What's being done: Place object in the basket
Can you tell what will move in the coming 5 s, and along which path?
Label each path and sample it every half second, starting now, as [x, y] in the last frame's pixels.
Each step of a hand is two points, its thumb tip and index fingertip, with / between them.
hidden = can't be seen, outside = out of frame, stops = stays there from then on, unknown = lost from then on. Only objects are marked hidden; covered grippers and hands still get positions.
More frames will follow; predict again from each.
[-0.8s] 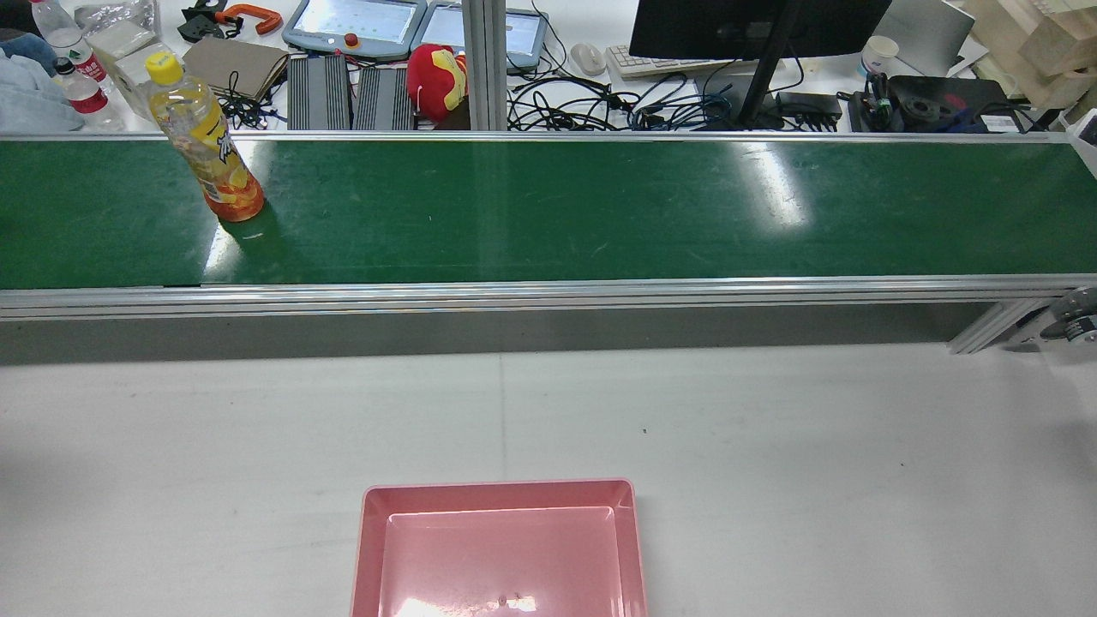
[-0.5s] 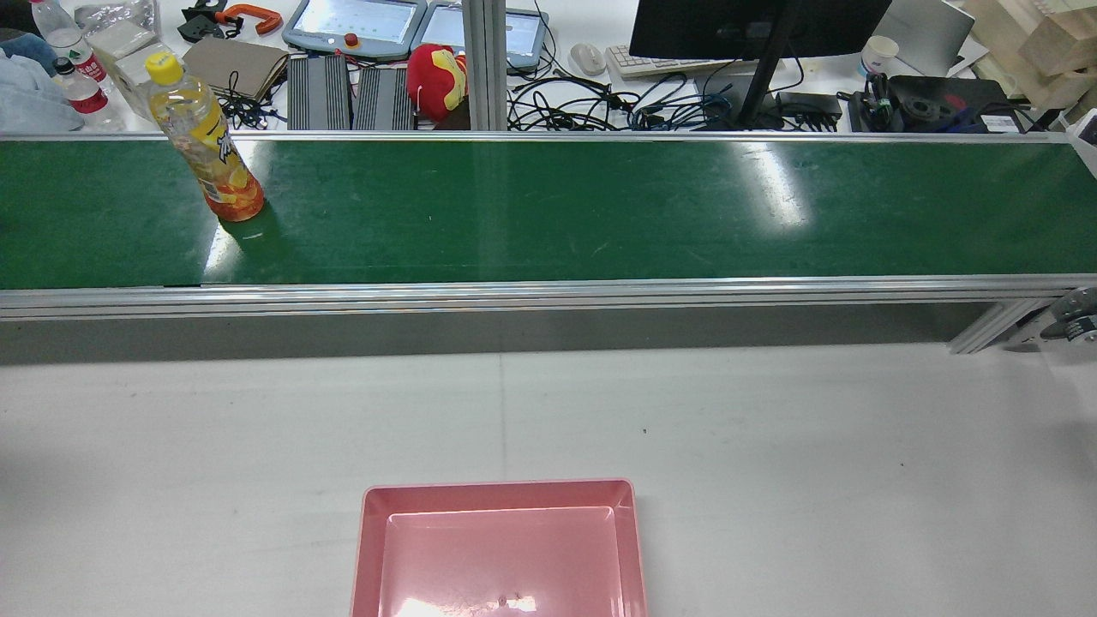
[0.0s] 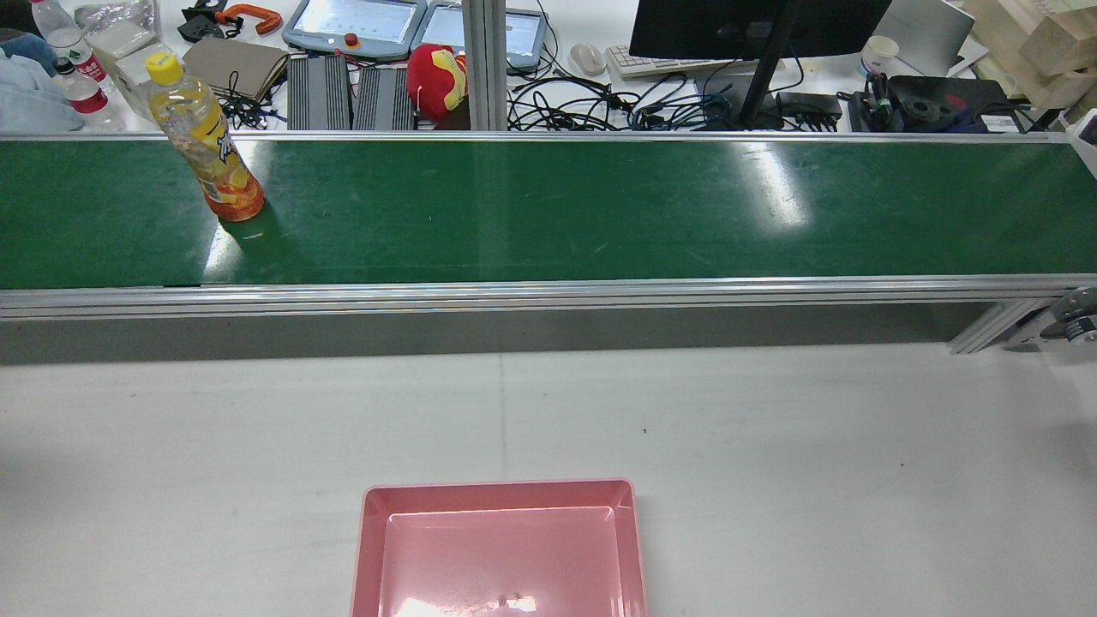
yellow-capped plastic drink bottle: [204, 141] [204, 141] [204, 141] [204, 141] [204, 141] [204, 141] [204, 141] [204, 141] [202, 140] [238, 133] [310, 204]
five-fingered robot hand: outside outside outside [40, 197]/[81, 81] [73, 175]/[95, 55] [120, 170]/[133, 51] [164, 173]/[170, 60] [207, 176]/[206, 69] [237, 138]/[231, 98] [279, 125]/[276, 104] [353, 200]/[354, 178]

